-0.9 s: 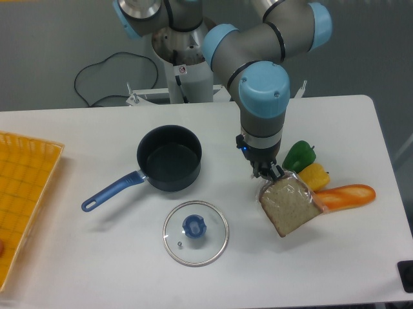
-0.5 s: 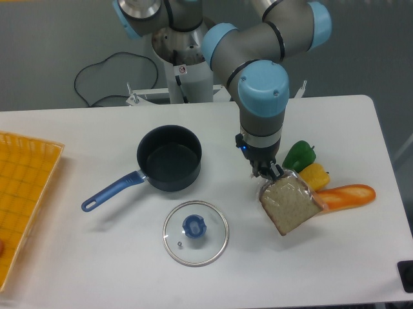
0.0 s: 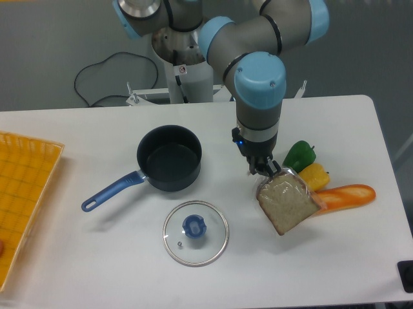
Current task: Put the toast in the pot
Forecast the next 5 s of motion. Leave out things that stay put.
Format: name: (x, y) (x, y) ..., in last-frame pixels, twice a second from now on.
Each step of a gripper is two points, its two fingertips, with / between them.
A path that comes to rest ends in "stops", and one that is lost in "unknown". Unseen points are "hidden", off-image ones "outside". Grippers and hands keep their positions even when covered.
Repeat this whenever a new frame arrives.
toast slice in clear plastic wrap: (287, 202) (269, 188) (248, 171) (220, 150) (192, 134) (180, 126) (175, 128) (170, 134) (165, 139) (162, 143) (162, 147)
gripper: (258, 173)/(258, 173) (241, 162)/(241, 162) (221, 146)/(221, 146) (188, 126)/(188, 126) (159, 110)/(159, 110) (145, 101)/(145, 101) (140, 106)/(140, 106) (138, 114)/(138, 114) (130, 119)/(130, 119) (127, 126)/(127, 126) (126, 129)/(126, 129)

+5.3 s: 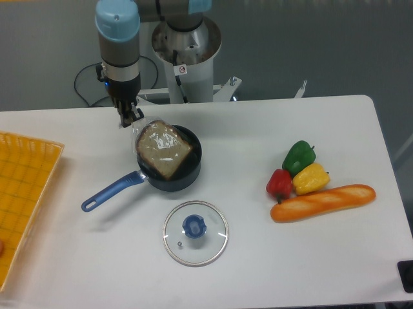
gripper: (129, 131)/(129, 131) (132, 136)/(132, 136) (138, 138)/(138, 138) (145, 139)/(143, 137) (151, 143)/(143, 132) (151, 138)/(140, 124) (152, 134)/(139, 117) (188, 131)/(167, 109) (240, 136)/(216, 115) (279, 163)/(254, 140) (307, 172)/(284, 145)

